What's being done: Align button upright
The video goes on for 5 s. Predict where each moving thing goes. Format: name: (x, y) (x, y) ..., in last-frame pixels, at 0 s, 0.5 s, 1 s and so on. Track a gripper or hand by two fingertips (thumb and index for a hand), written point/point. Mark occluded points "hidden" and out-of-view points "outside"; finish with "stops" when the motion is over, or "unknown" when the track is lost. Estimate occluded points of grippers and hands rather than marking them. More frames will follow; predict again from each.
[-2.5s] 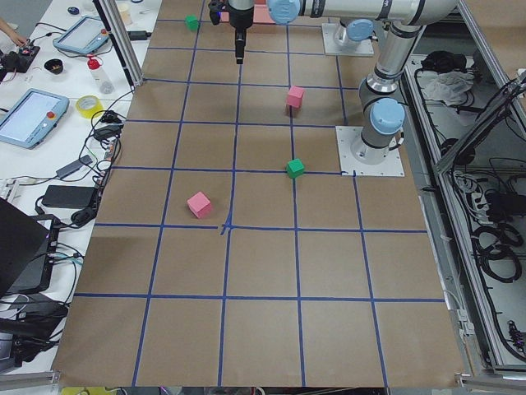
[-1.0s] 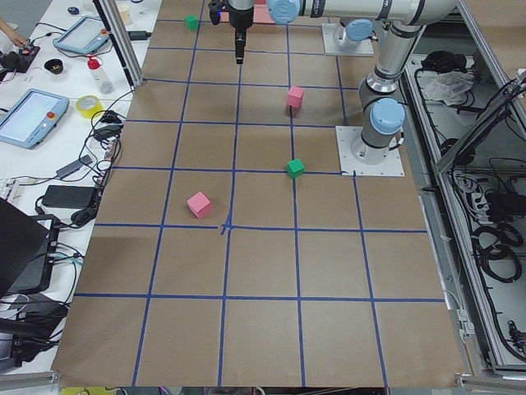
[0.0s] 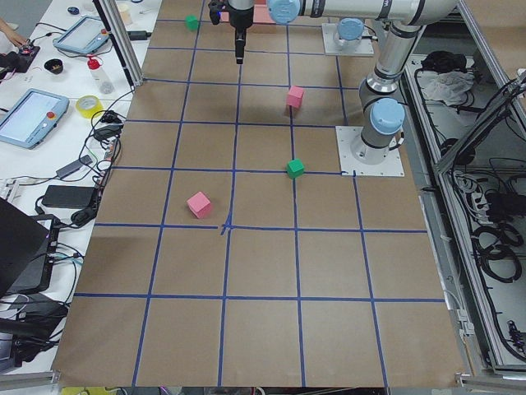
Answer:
human hand: (25, 43)/(22, 47) (25, 43)/(22, 47) (25, 43)/(22, 47) (25, 43)/(22, 47) (25, 43)/(22, 47) (25, 43)/(22, 47) (25, 43)/(22, 47) (25, 43)/(22, 47) (25, 43)/(23, 47) (21, 36)/(21, 39) (16, 27)/(18, 29)
robot's right gripper: outside outside outside outside (247, 6)/outside (247, 11)/(254, 3) (248, 14)/(255, 6) (251, 15)/(254, 11) (249, 10)/(252, 6) outside outside

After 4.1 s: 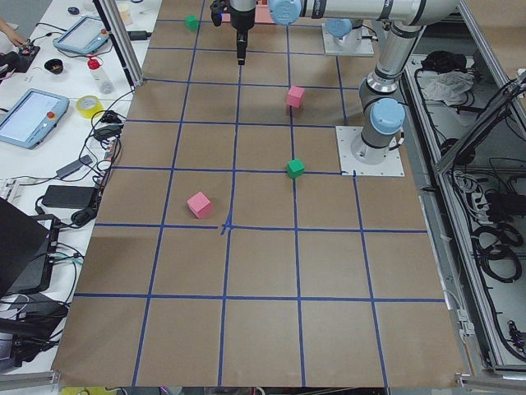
yellow push button: hidden hidden hidden hidden hidden (222, 48) (219, 62) (218, 70) (218, 77) (220, 82) (223, 84)
human hand: (25, 43)/(23, 47) (20, 34)/(20, 37) (15, 26)/(18, 27) (14, 26)/(18, 27) (14, 26)/(18, 27) (14, 26)/(17, 27) (14, 26)/(17, 27) (14, 25)/(18, 27) (15, 25)/(18, 27) (22, 36)/(22, 40) (26, 40)/(23, 45)
robot's right gripper: (248, 7)/(252, 4) outside outside outside (219, 24)/(222, 20) (214, 51)/(218, 47) (211, 63)/(215, 59) (208, 73)/(212, 69) (210, 80)/(213, 77) (213, 86)/(216, 81) (216, 87)/(219, 83)

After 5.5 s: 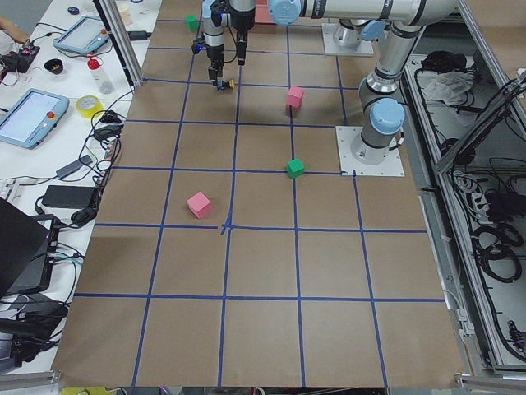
human hand: (26, 40)/(24, 45) (26, 40)/(23, 45) (25, 40)/(23, 45) (24, 41)/(21, 46) (23, 41)/(20, 46) (20, 37)/(19, 40) (17, 31)/(18, 34) stops
robot's left gripper: (241, 66)/(242, 49) (241, 65)/(242, 48) (236, 73)/(238, 57) (238, 81)/(240, 65) (235, 83)/(238, 69) (238, 90)/(238, 75) (237, 90)/(236, 77) (233, 89)/(233, 77) (230, 87)/(230, 76) (229, 88)/(230, 78) (228, 87)/(228, 82)
robot's right gripper: (216, 86)/(221, 78) (214, 70)/(218, 61) (223, 34)/(224, 25) outside outside outside outside outside stops

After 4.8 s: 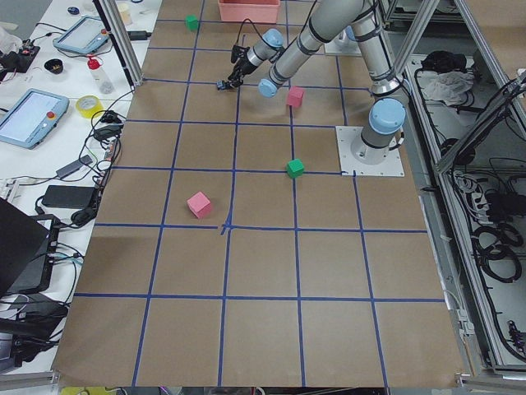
yellow push button: (225, 85) (225, 78) (225, 71) (228, 68) (233, 69) (235, 70) (233, 74) hidden hidden hidden hidden
human hand: (15, 26)/(18, 27) (19, 32)/(20, 35) (23, 38)/(22, 42) (26, 40)/(23, 45) (26, 39)/(24, 44) (26, 36)/(25, 41) (27, 32)/(29, 37) (33, 25)/(37, 24) (33, 23)/(37, 21) (27, 26)/(30, 27) (24, 30)/(26, 34)
robot's left gripper: (228, 88)/(229, 80) (226, 84)/(227, 78) (227, 78)/(228, 72) (233, 69)/(233, 63) (241, 67)/(238, 60) (237, 72)/(233, 66) (235, 74)/(231, 69) (239, 77)/(234, 71) stops

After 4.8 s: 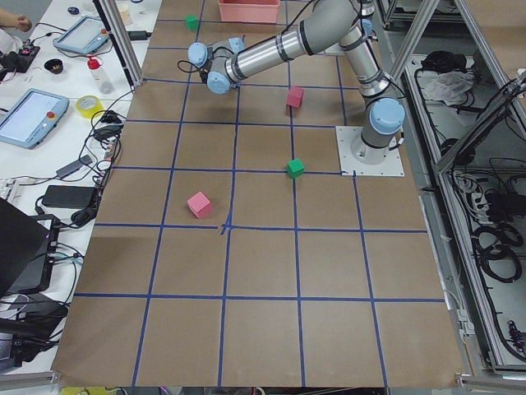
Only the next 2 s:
human hand: (24, 28)/(26, 31) (25, 33)/(25, 37) (26, 39)/(24, 43) stops
robot's left gripper: (238, 79)/(234, 73) (239, 81)/(228, 67) (234, 74)/(228, 57) (240, 61)/(241, 45) (236, 68)/(240, 52)

